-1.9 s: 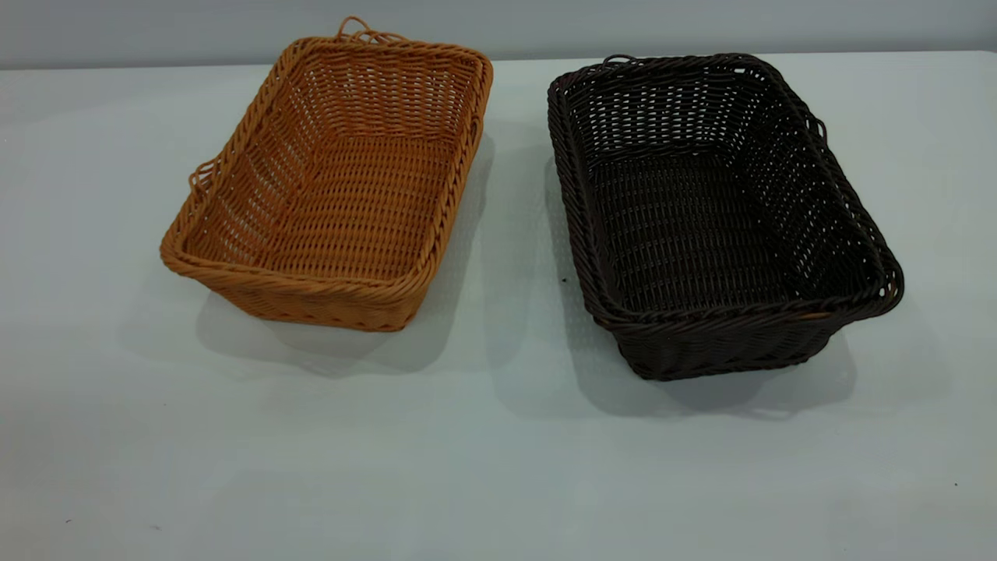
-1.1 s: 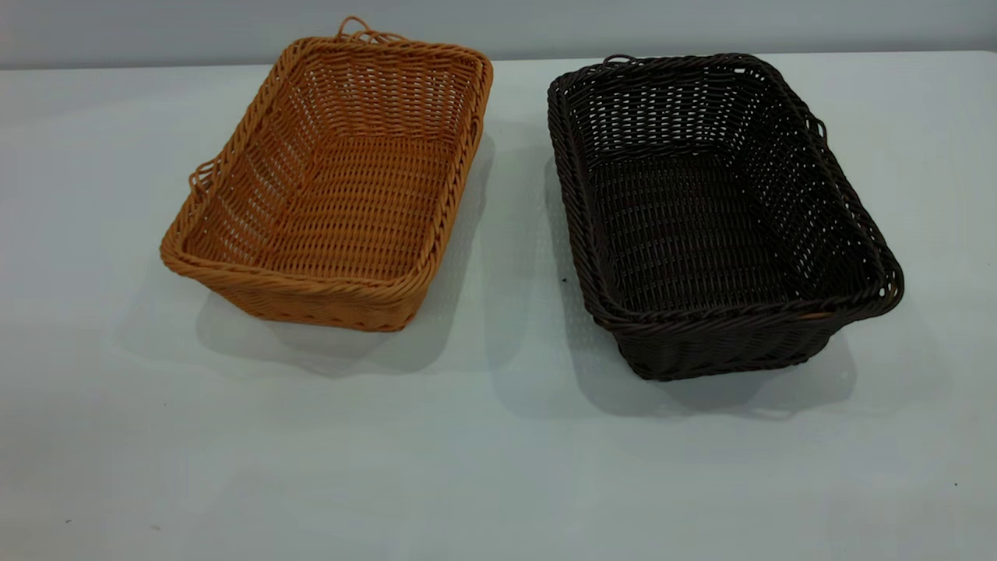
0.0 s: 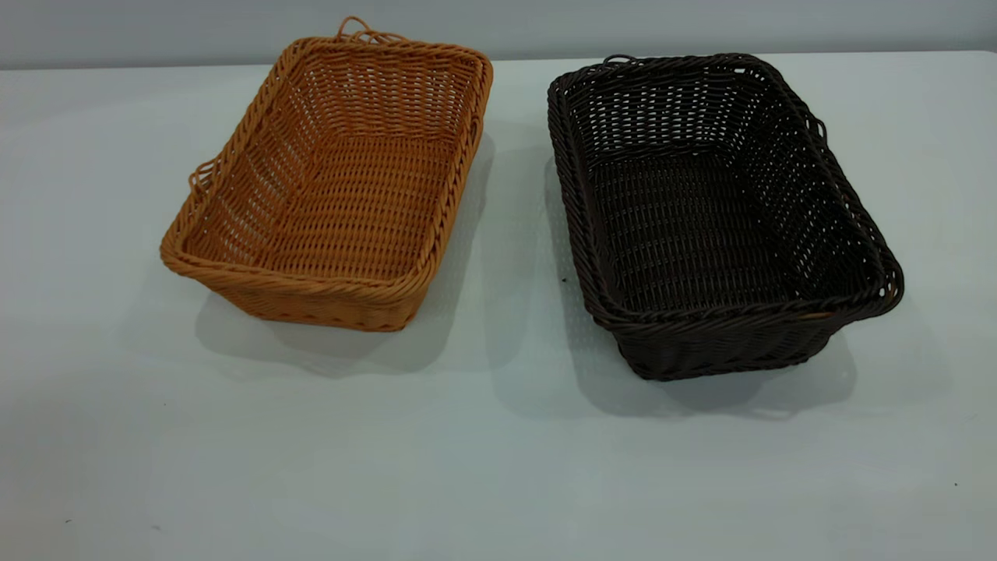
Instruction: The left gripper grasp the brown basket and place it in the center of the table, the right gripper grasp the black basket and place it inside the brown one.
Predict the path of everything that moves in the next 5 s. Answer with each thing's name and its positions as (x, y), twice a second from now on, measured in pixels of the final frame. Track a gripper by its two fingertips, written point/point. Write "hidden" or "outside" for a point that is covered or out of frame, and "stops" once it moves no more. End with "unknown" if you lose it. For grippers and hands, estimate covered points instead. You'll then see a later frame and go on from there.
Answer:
brown wicker basket: (335, 184) (335, 184) (335, 184) (335, 184) (335, 184) (335, 184) (335, 184) (335, 184) (332, 183) (328, 183) (356, 197)
black wicker basket: (715, 214) (715, 214) (715, 214) (715, 214) (715, 214) (713, 210) (714, 209) (715, 210) (728, 202) (745, 190) (779, 134)
robot's left gripper: outside outside outside outside outside outside outside/(23, 42) (161, 105)/(218, 102) (223, 198)/(266, 198) (243, 192)/(250, 192) (241, 176)/(248, 179)
robot's right gripper: outside outside (858, 265)/(942, 321) (694, 254)/(736, 346) (676, 302)/(719, 381) (681, 308)/(714, 370) (700, 336)/(726, 387) (706, 340)/(725, 382) (711, 343)/(727, 379) (719, 346)/(731, 372) (772, 209)/(785, 235)

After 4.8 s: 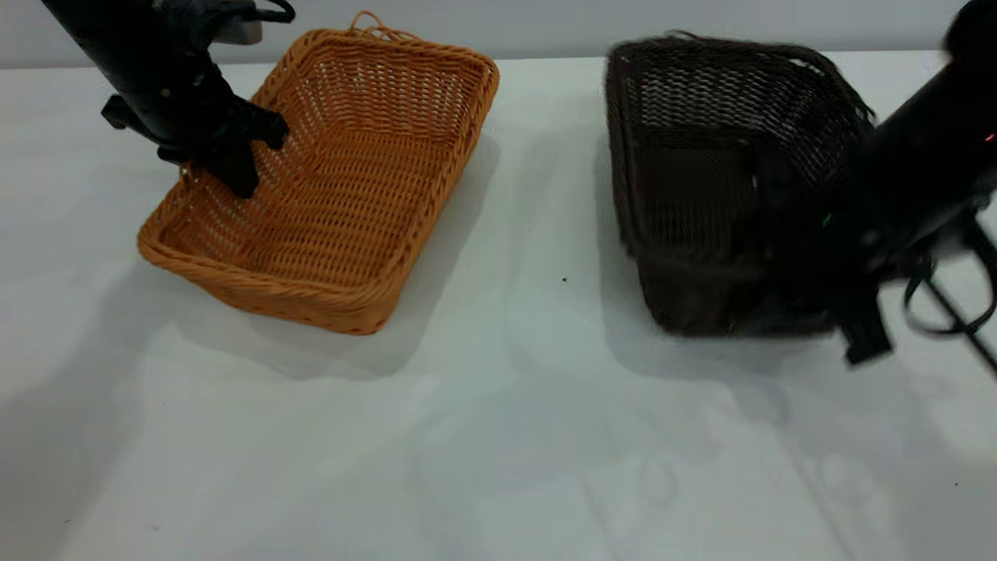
brown wicker basket: (326, 182) (388, 214) (442, 241) (484, 262) (489, 265) stops
black wicker basket: (754, 184) (807, 80) (827, 23) (822, 5) (802, 6) (638, 55) (469, 163) (487, 219) (493, 224) stops
robot's left gripper: (238, 184)/(245, 185) (298, 159)/(301, 164) (462, 181)/(462, 188) (473, 178)/(474, 204) (456, 22)/(461, 75) outside outside outside outside outside outside
robot's right gripper: (723, 306)/(736, 331) (845, 128)/(857, 154) (879, 58)/(896, 81) (878, 40)/(895, 64) (878, 41)/(896, 65) (717, 123)/(740, 135) (653, 224)/(677, 223) (654, 249)/(680, 247) (702, 179)/(760, 162) outside outside

